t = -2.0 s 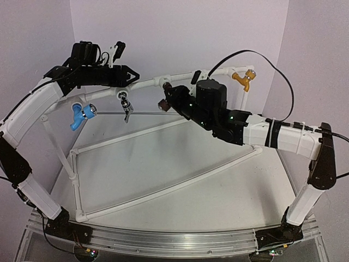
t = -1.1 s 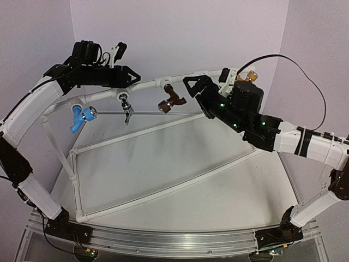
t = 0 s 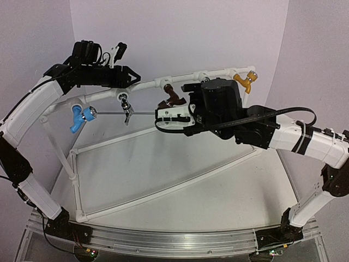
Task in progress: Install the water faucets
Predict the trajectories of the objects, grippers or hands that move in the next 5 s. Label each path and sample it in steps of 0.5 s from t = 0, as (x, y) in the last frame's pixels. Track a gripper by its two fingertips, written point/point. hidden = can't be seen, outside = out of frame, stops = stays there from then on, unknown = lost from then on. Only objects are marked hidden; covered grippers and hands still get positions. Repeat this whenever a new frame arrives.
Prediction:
brown faucet: (171, 100) (170, 100) (170, 98) hidden (175, 92) (177, 94) (178, 96) (178, 96) (178, 96) (178, 96) hidden
right gripper: (184, 127)/(182, 87) (166, 110)/(161, 96) (165, 108)/(162, 96) (163, 102)/(169, 93) (167, 86)/(181, 91) (177, 86)/(188, 95) (183, 87)/(192, 98) (180, 96)/(187, 95) (177, 105)/(182, 92) (174, 114)/(177, 89) (167, 111)/(179, 98)

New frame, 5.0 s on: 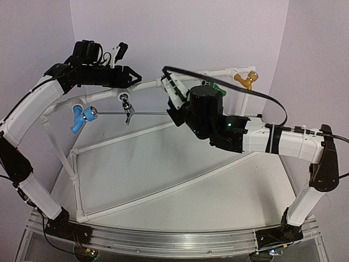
brown faucet: hidden (173, 100) (173, 101) (173, 101) (173, 101) (173, 101) (172, 99) (172, 97) (180, 95) (186, 95) (186, 95)
right gripper: (167, 111)/(179, 98) (169, 93)/(178, 104) (186, 66)/(198, 90) (174, 99)/(195, 83) (181, 134)/(177, 97) (169, 114)/(161, 100) (165, 109)/(161, 96) (164, 104)/(163, 92) (174, 89)/(179, 93) (184, 81)/(197, 90) (191, 95)/(206, 84)

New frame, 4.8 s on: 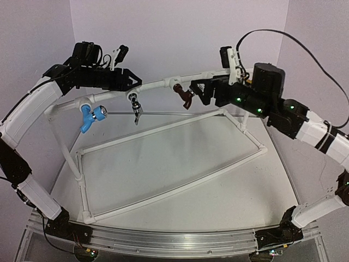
brown faucet: (186, 95) (186, 95) (186, 95) (185, 95) hidden hidden hidden (181, 100) stops
right gripper: (190, 85)/(212, 82) (191, 113)/(196, 87) (189, 125)/(185, 90) (180, 110)/(178, 89) (174, 105)/(181, 92) (174, 99)/(188, 93) (182, 90)/(200, 87) (191, 80)/(211, 80) (184, 118)/(190, 92) (174, 125)/(169, 100) (170, 110)/(166, 97)

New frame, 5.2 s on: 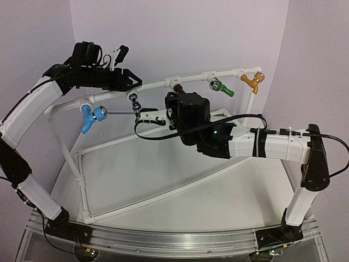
brown faucet: (179, 98) hidden (191, 94) (192, 94) (192, 94) (193, 94) (193, 94) (192, 95) (192, 96) (191, 98) (190, 99)
right gripper: (170, 108)/(168, 95) (164, 102)/(175, 91) (185, 79)/(194, 92) (185, 85)/(200, 88) (185, 90)/(205, 84) (192, 103)/(219, 74) (193, 109)/(197, 84) (192, 111)/(183, 91) (187, 105)/(187, 93) (183, 99)/(191, 94) (180, 90)/(195, 96)

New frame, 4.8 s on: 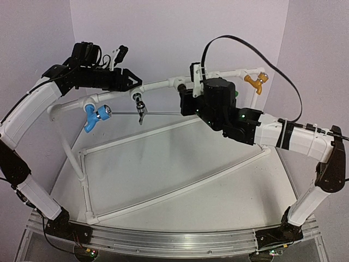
brown faucet: (191, 99) (188, 100) (187, 100) (187, 100) (187, 100) (187, 100) (187, 96) (189, 91) (192, 92) (193, 95) (194, 95)
right gripper: (180, 95)/(194, 96) (181, 81)/(197, 96) (185, 79)/(204, 84) (193, 116)/(194, 87) (189, 124)/(178, 101) (182, 114)/(175, 102) (179, 98)/(182, 93) (179, 80)/(191, 86) (191, 77)/(197, 90) (194, 75)/(201, 89) (195, 83)/(209, 80)

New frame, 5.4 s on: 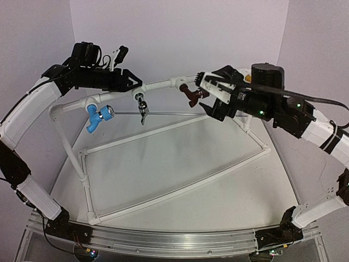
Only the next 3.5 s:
left gripper: (142, 83)/(139, 86) (142, 83)/(139, 86) (141, 82)/(138, 85) (141, 80)/(137, 83) (142, 83)/(139, 86) (127, 72)/(122, 70) (86, 46)/(82, 43) (58, 36)/(56, 33)
right gripper: (200, 103)/(218, 71) (189, 119)/(192, 86) (186, 106)/(194, 89) (186, 97)/(197, 88) (176, 98)/(201, 86) (217, 75)/(235, 76) (243, 71)/(253, 77) (251, 67)/(258, 76)

